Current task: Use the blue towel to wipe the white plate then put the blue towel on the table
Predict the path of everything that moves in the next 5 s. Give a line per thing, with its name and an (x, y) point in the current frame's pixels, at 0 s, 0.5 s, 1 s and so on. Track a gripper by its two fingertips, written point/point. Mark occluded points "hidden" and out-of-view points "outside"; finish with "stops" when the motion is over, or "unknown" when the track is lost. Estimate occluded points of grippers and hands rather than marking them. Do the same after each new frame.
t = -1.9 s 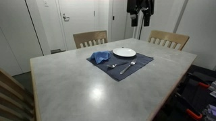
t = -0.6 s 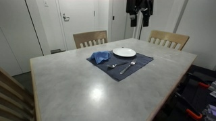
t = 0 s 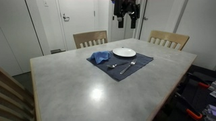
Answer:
gripper: (132, 28)/(121, 28) (121, 35)/(110, 37) (117, 37)/(106, 38) (118, 37)/(108, 38) (117, 37)/(111, 41) (116, 38)/(111, 42) (111, 37)/(107, 42) (103, 42)/(101, 48) (100, 47)/(100, 52) (100, 50)/(100, 56) (100, 51)/(100, 57)

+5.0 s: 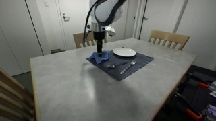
blue towel: (101, 56) (101, 56) (104, 53) (107, 48) (111, 44) (118, 44) (122, 46) (123, 48) (123, 49) (124, 49) (126, 51)
gripper: (100, 51)/(100, 57) (100, 54)/(100, 56) (103, 55)/(103, 55) (103, 48)/(103, 48) (111, 42)/(111, 43) (118, 41)/(118, 41) (122, 44)/(122, 44) (123, 47)/(122, 47) (123, 47)/(123, 48) (123, 47)/(123, 48) (124, 49)/(124, 49)

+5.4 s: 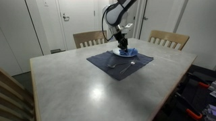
blue towel: (129, 52) (131, 52) (131, 52) (130, 52) (128, 51) (126, 51) (124, 51) (122, 51) (123, 52) (128, 53) (130, 53)
gripper: (127, 52)/(127, 52) (130, 53)/(129, 54) (130, 53)/(129, 53) (129, 52)/(128, 53) (126, 51)/(126, 52) (125, 51)/(124, 52) (123, 51)/(122, 51) (121, 52)/(120, 52) (122, 54)/(122, 54) (127, 56)/(127, 56) (130, 55)/(129, 55)

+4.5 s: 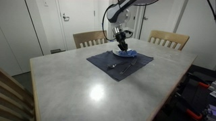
blue towel: (128, 53) (130, 53) (130, 52) (127, 52) (124, 51) (121, 51) (122, 52) (124, 52) (125, 52) (126, 51) (122, 50)
gripper: (127, 56)/(126, 56) (130, 55)/(129, 55) (128, 53)/(128, 53) (125, 52)/(125, 52) (123, 51)/(123, 51) (120, 51)/(119, 51) (120, 53)/(120, 53) (129, 54)/(128, 54) (130, 53)/(130, 53) (125, 51)/(125, 51) (120, 49)/(120, 49)

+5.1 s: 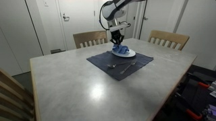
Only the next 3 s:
blue towel: (120, 49) (113, 47) (106, 45) (100, 52) (100, 58) stops
gripper: (120, 48)/(119, 48) (116, 42)/(115, 42) (106, 41)/(105, 41) (99, 49)/(98, 49) (100, 57)/(99, 57) (102, 58)/(100, 60) (105, 49)/(100, 53)

